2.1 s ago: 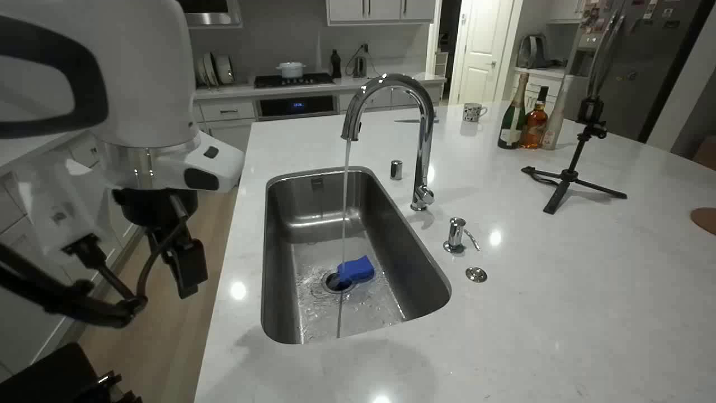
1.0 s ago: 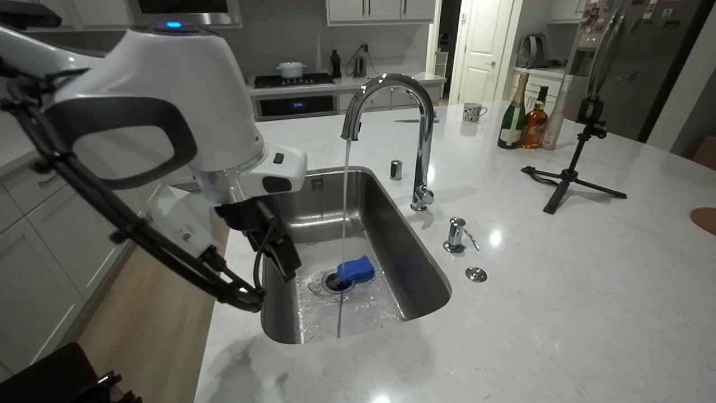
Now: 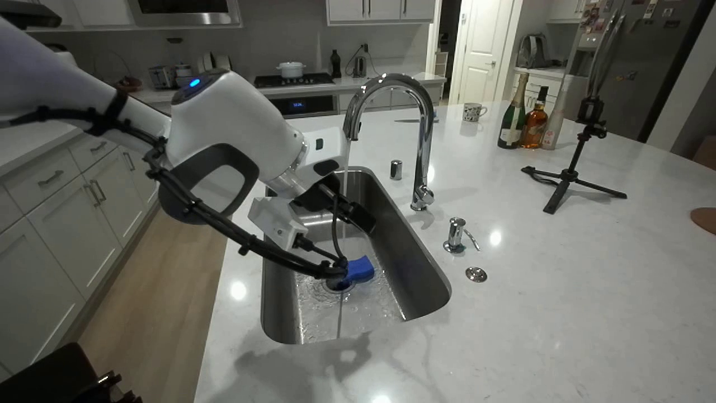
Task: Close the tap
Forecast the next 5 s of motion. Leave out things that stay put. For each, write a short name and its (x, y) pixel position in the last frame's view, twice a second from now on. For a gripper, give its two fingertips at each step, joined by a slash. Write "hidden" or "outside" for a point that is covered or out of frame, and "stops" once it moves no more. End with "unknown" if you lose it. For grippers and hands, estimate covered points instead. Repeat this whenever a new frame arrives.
gripper: (375, 232)/(345, 217) (368, 230)/(339, 213) (374, 229)/(347, 212) (418, 228)/(395, 212) (439, 222)/(427, 214) (438, 210)/(438, 210) (439, 216)/(438, 216) (437, 214)/(437, 214) (436, 208)/(436, 208) stops

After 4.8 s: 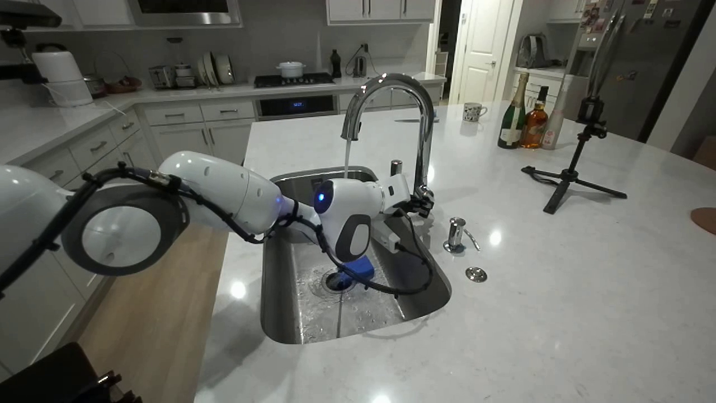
gripper: (431, 205)/(431, 205) (433, 206)/(432, 206) (435, 206)/(435, 206) (451, 204)/(451, 204) (447, 204)/(446, 204) (438, 198)/(438, 198) (441, 184)/(441, 184) (448, 189)/(448, 189) (445, 199)/(445, 199) (426, 211)/(426, 211) (411, 215)/(411, 215)

